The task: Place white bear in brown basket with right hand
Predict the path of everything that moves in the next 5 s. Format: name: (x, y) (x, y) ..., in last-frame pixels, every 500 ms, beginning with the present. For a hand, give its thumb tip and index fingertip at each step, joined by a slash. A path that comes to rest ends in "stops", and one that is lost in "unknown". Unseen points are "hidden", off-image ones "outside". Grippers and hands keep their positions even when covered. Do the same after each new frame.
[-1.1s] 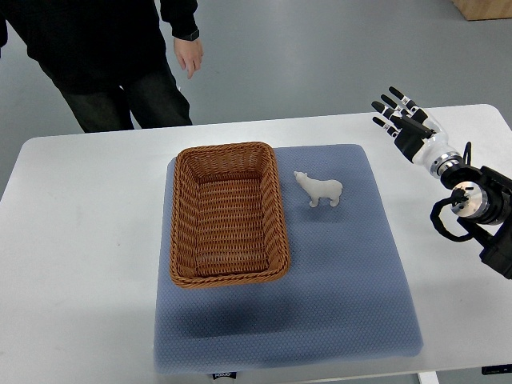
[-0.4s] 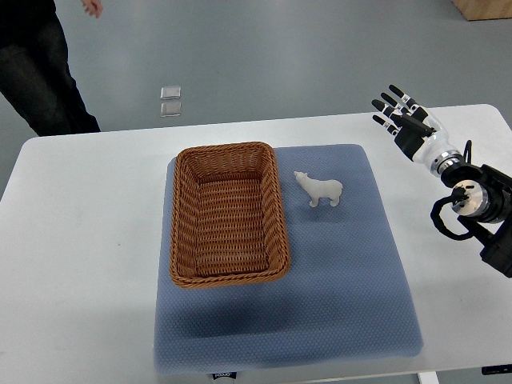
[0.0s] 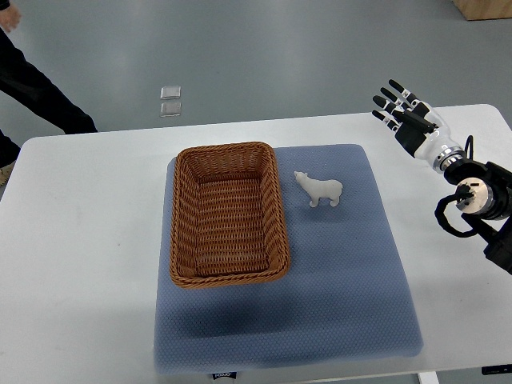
white toy bear: (319, 189) (319, 189) (319, 189) (319, 189) (319, 189) (319, 189) (319, 189) (320, 188) (322, 183) (300, 160) (257, 161)
right robot hand: (394, 114)/(390, 82) (397, 109)/(392, 76) (381, 102)/(389, 76) (362, 125)/(368, 96) (347, 167)/(338, 126) (336, 200)/(315, 152) (336, 205)/(315, 166) (337, 207)/(316, 176) (337, 198)/(325, 172) (317, 172)/(307, 147) (278, 170)/(264, 146)

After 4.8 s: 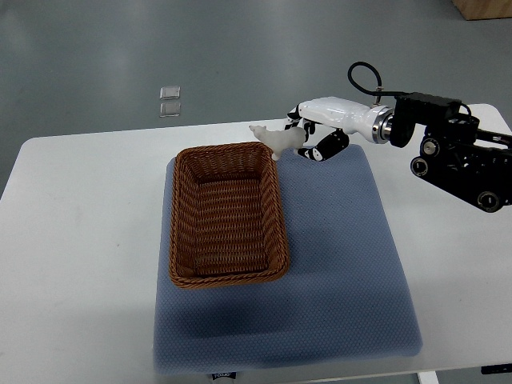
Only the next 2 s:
white toy bear: (280, 141) (229, 187) (239, 177) stops
right robot hand: (299, 152)/(288, 126) (252, 193)/(234, 172) (275, 181)/(241, 148) (307, 149)/(297, 120) (340, 116)/(353, 92)

